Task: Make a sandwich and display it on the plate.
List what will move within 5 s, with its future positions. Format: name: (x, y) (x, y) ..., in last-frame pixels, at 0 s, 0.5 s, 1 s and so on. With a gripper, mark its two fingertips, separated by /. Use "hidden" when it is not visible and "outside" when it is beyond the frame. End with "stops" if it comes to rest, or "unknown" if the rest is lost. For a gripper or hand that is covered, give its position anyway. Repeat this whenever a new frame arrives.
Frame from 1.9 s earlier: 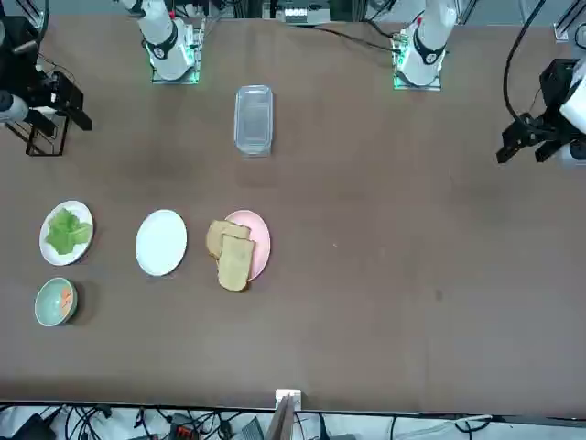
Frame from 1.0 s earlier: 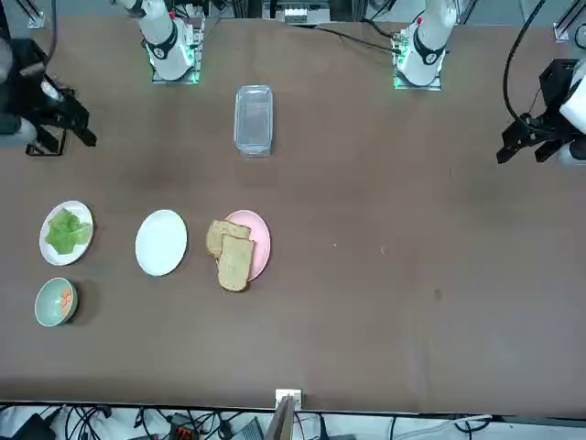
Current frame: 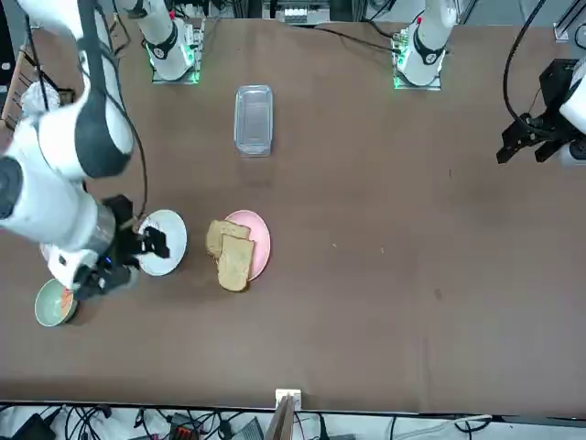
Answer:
left gripper: (167, 255)/(139, 266) (182, 264)/(157, 280) (203, 263)/(183, 286) (222, 263)/(204, 290) (227, 269)/(211, 294) (233, 275)/(217, 299) (236, 278)/(221, 301) (235, 278)/(221, 300) (235, 276)/(221, 297) (235, 275)/(222, 294) (234, 273)/(224, 290)

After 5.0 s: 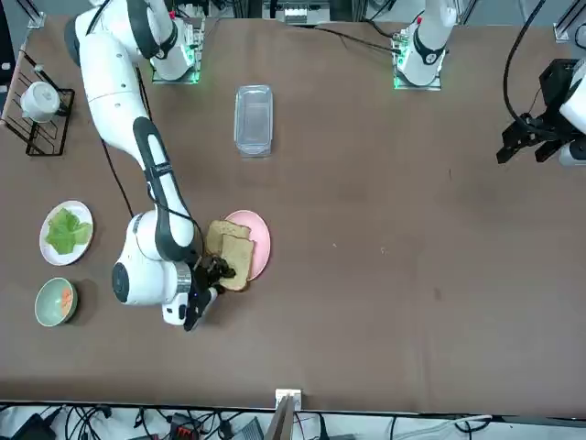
bread slice: (235, 263) (235, 261) (233, 259) (209, 253) (152, 249) (127, 245) (130, 233) (136, 234) (146, 238) (155, 240) (156, 240)
left gripper: (234, 273)/(224, 290) (231, 274)/(226, 281) (228, 271)/(224, 278) (201, 263)/(199, 269) (140, 260)/(138, 264) (114, 256)/(112, 260) (116, 240)/(114, 243) (121, 237)/(119, 240) (130, 240)/(127, 245) (140, 242)/(137, 247) (142, 242)/(139, 247)

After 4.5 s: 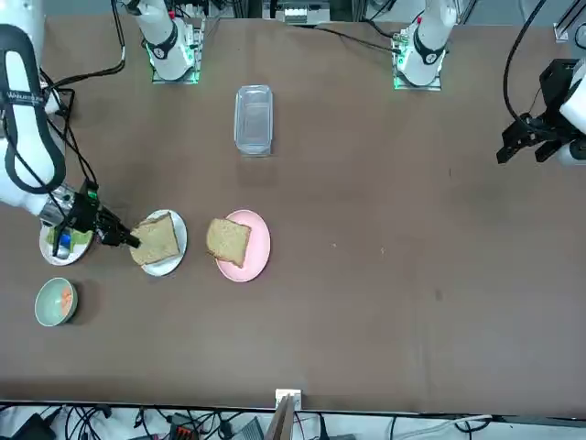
left gripper: (140, 242)/(137, 247) (142, 242)/(139, 247) (144, 243)/(141, 247) (145, 243)/(142, 247) (146, 243)/(143, 247) (141, 241)/(139, 250) (131, 236)/(133, 254) (104, 237)/(108, 253) (82, 242)/(88, 252) (81, 257)/(80, 264) (85, 275)/(75, 279)

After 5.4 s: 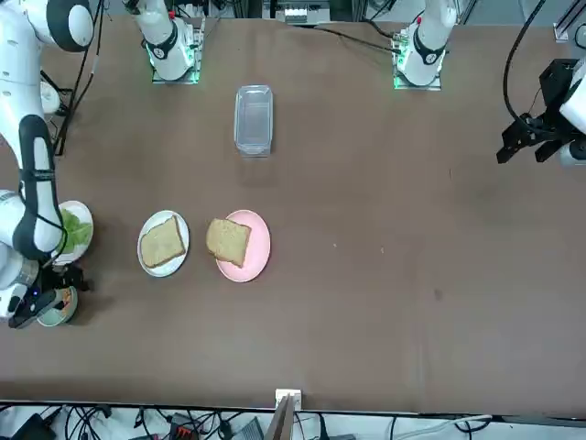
light green bowl: (56, 302) (55, 303) (49, 305) (46, 301) (75, 279) (113, 261) (141, 247) (155, 238) (158, 234) (159, 236) (157, 239)
small orange shrimp: (66, 293) hidden hidden (51, 294) (69, 277) hidden hidden hidden hidden hidden hidden
small orange shrimp: (64, 303) (63, 305) (57, 307) (52, 302) (69, 282) hidden hidden hidden hidden hidden hidden
left gripper: (89, 288)/(71, 291) (83, 293)/(73, 295) (74, 293)/(67, 296) (71, 285)/(65, 288) (97, 266)/(91, 269) (127, 254)/(123, 255) (150, 243)/(147, 244) (160, 235)/(157, 236) (162, 229)/(160, 231) (162, 232)/(159, 233) (158, 235)/(157, 235)

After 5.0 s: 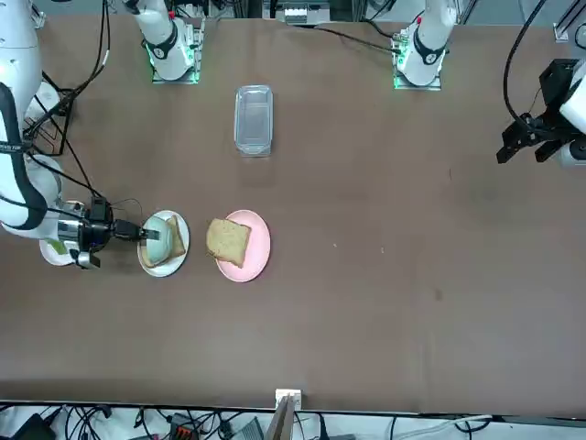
light green bowl: (157, 239) (156, 240) (153, 238) (152, 239) (151, 240) (153, 241) (154, 236) (155, 231) (153, 229) (144, 233) (128, 245)
left gripper: (158, 235)/(157, 235) (155, 235)/(154, 234) (150, 231)/(150, 230) (148, 230)/(148, 228) (146, 229)/(147, 227) (147, 228)/(148, 226) (148, 223)/(149, 222) (148, 218)/(149, 216) (145, 214)/(146, 213) (137, 218)/(138, 216) (124, 228)/(123, 227)

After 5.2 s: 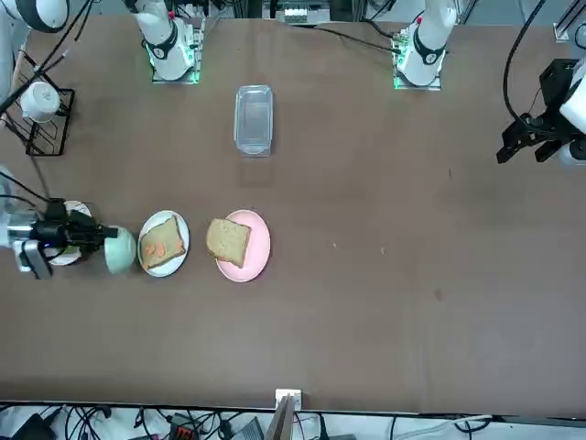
light green bowl: (120, 250) (87, 279) (58, 300) (50, 301) (41, 302) (38, 302) (43, 301) stops
left gripper: (117, 233)/(116, 232) (95, 260)/(92, 259) (79, 279)/(73, 282) (72, 283)/(66, 286) (66, 288)/(59, 290) (64, 290)/(56, 291) (70, 292)/(54, 292) (70, 287)/(49, 287) (60, 265)/(37, 268) (64, 234)/(39, 244) (66, 223)/(40, 234)

